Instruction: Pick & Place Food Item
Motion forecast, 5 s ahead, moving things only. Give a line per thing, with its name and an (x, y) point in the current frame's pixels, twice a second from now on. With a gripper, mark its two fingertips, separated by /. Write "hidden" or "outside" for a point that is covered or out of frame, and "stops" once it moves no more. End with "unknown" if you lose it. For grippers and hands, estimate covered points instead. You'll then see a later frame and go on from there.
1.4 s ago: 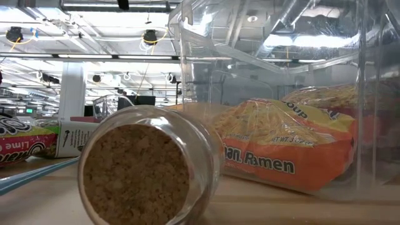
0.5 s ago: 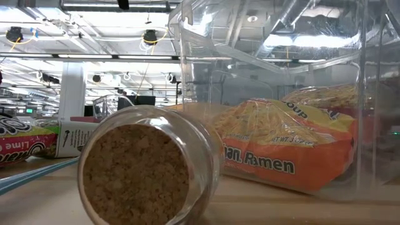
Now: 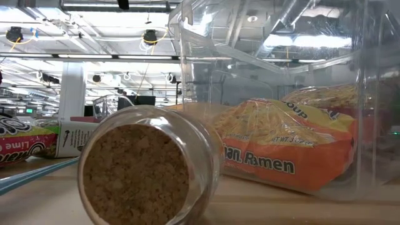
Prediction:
red ramen packet: hidden hidden hidden (195, 55) (186, 70) (185, 83) (190, 100) hidden hidden hidden hidden
robot's right gripper: (384, 36)/(382, 48) (276, 14)/(281, 27) (216, 11)/(218, 23) (199, 56)/(197, 64) (191, 71)/(186, 76) (190, 90)/(181, 91) (198, 109)/(186, 108) (205, 125)/(192, 125) (210, 127)/(197, 127) (218, 133)/(205, 133) (219, 124)/(202, 126)

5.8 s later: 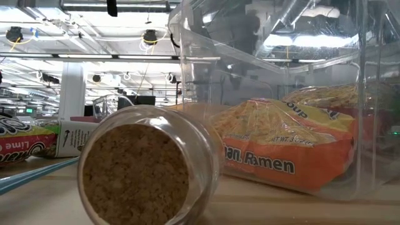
spice jar with dark label: hidden hidden hidden hidden hidden hidden hidden (282, 21) (256, 6) (241, 1) (232, 2)
robot's right gripper: (243, 81)/(237, 92) (261, 85)/(266, 90) (291, 96)/(304, 103) (313, 119)/(327, 124) (317, 142)/(331, 142) (316, 126)/(328, 128) (293, 47)/(299, 66) outside/(283, 27) outside/(280, 15) outside/(265, 12) outside/(265, 12)

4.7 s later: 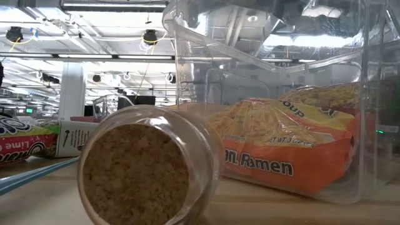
spice jar with dark label: (238, 1) (229, 2) (203, 28) (177, 54) (159, 80) (156, 101) (160, 105) (168, 107) (174, 114) (177, 116) (181, 116)
robot's left gripper: outside outside (213, 8)/outside (163, 49)/(166, 29) (163, 74)/(169, 62) (155, 95)/(161, 86) (158, 97)/(165, 89) (169, 99)/(177, 93) (182, 96)/(191, 92) (167, 69)/(171, 63) (161, 103)/(161, 103)
robot's right gripper: outside/(265, 12) outside/(265, 13) outside/(263, 23) outside/(266, 28) outside/(270, 29) outside/(273, 33) stops

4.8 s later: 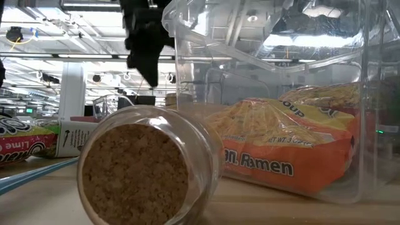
spice jar with dark label: (177, 116) (188, 116) (192, 116) stops
robot's left gripper: (154, 88)/(154, 87) (176, 104)/(176, 104) (178, 96)/(178, 96) (172, 28)/(172, 28) (167, 12)/(167, 10) outside outside outside outside outside outside

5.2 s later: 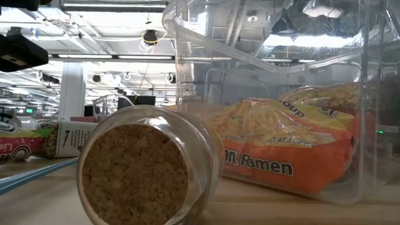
pink lime chili shrimp ramen packet: (10, 141) (6, 140) (20, 76) (53, 7) hidden hidden hidden (280, 20) (269, 33) (266, 53) (264, 72)
robot's right gripper: outside/(271, 33) (274, 3)/(270, 35) (274, 3)/(270, 35) (275, 3)/(269, 35) (271, 10)/(268, 39) (275, 22)/(271, 47) (292, 24)/(283, 48) (299, 12)/(289, 38) stops

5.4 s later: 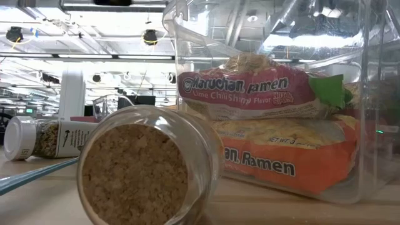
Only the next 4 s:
teal spatula: (39, 173) (39, 173) (39, 173) (39, 173) (39, 173) (40, 172) (45, 179) (36, 100) (47, 13)
robot's left gripper: outside outside outside outside (66, 149)/(99, 132) (70, 163)/(94, 154) (83, 160)/(85, 159) (74, 120)/(75, 119) (57, 25)/(57, 25)
robot's right gripper: (298, 13)/(288, 39) (288, 14)/(284, 39) (286, 15)/(285, 41) (287, 16)/(285, 40) (290, 14)/(285, 39) (294, 17)/(288, 41) (294, 17)/(288, 41) (292, 15)/(287, 41) (285, 16)/(283, 42)

